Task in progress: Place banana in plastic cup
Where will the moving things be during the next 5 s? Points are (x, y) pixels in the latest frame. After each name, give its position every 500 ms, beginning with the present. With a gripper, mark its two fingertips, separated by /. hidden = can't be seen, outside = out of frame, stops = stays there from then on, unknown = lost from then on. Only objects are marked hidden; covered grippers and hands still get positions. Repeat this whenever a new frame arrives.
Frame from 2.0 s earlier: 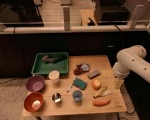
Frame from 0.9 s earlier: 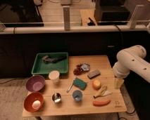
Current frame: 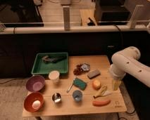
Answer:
yellow banana: (102, 92) (102, 92) (102, 92) (102, 92) (102, 92) (102, 92) (102, 92) (102, 92) (102, 92) (101, 91) (99, 89)
red-yellow apple: (96, 85) (96, 85) (96, 85) (96, 85) (96, 85) (96, 85) (96, 84) (94, 87) (93, 93) (92, 94) (89, 94)
robot's right gripper: (112, 89)/(106, 72) (111, 90)/(104, 73) (109, 91)/(102, 75) (107, 92)/(100, 76) (106, 93)/(99, 78) (105, 96)/(98, 81) (104, 96)/(98, 82) (103, 97)/(97, 83) (102, 96)/(96, 85) (101, 94)/(96, 85) (98, 89)/(97, 87)

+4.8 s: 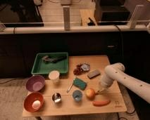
yellow banana: (101, 90) (97, 89) (92, 88) (88, 88) (84, 88) (81, 89) (79, 90) (78, 91) (77, 92) (76, 93) (75, 93)
red-yellow apple: (90, 94) (88, 94) (86, 95) stops
robot's right gripper: (99, 90)/(97, 87) (96, 88)/(96, 87) (92, 87)/(92, 86) (88, 87)/(87, 86) (84, 87)/(83, 86) (81, 87)/(80, 86) (78, 88)/(78, 87) (77, 89)/(76, 88) (76, 91)/(75, 89) (76, 93)/(73, 89) (76, 94)/(72, 88)

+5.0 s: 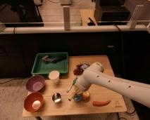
yellow banana: (75, 93) (74, 94) (73, 94) (72, 93) (70, 92) (69, 92) (68, 91) (66, 90) (64, 88) (62, 87) (62, 86)
robot's right gripper: (76, 94)/(72, 88) (75, 94)/(71, 89) (74, 94)/(70, 89) (72, 93)/(69, 89) (70, 92)/(68, 89) (69, 92)/(67, 89) (66, 90)/(65, 89) (64, 89)/(63, 88) (61, 87)/(60, 86) (61, 86)/(60, 85) (61, 85)/(60, 84)

